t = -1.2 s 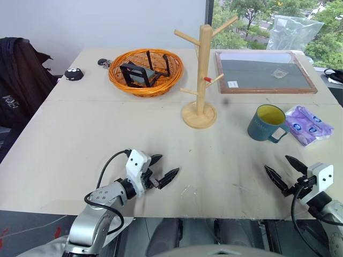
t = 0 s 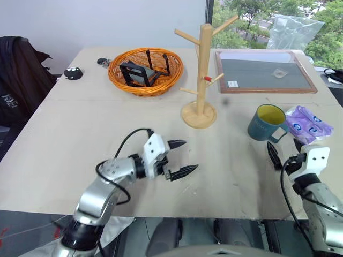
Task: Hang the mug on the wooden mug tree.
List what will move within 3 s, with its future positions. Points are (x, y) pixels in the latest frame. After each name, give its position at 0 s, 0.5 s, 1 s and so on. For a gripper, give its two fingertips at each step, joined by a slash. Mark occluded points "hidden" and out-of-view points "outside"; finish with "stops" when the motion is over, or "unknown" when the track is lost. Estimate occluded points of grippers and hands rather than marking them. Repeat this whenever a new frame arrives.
teal mug with yellow interior: (267, 123) (265, 120) (267, 123) (240, 103) (226, 98) (217, 98) (208, 99)
left gripper: (186, 142)/(198, 165) (199, 131)/(208, 157) (199, 130)/(210, 155) (173, 110)/(190, 130) (165, 111)/(184, 130) (163, 118)/(182, 136) (162, 125)/(180, 143)
right gripper: (268, 141)/(294, 138) (268, 133)/(283, 134) (278, 130)/(285, 129) (252, 98)/(255, 93) (244, 95)/(249, 88) (243, 101)/(251, 93) (243, 107)/(254, 97)

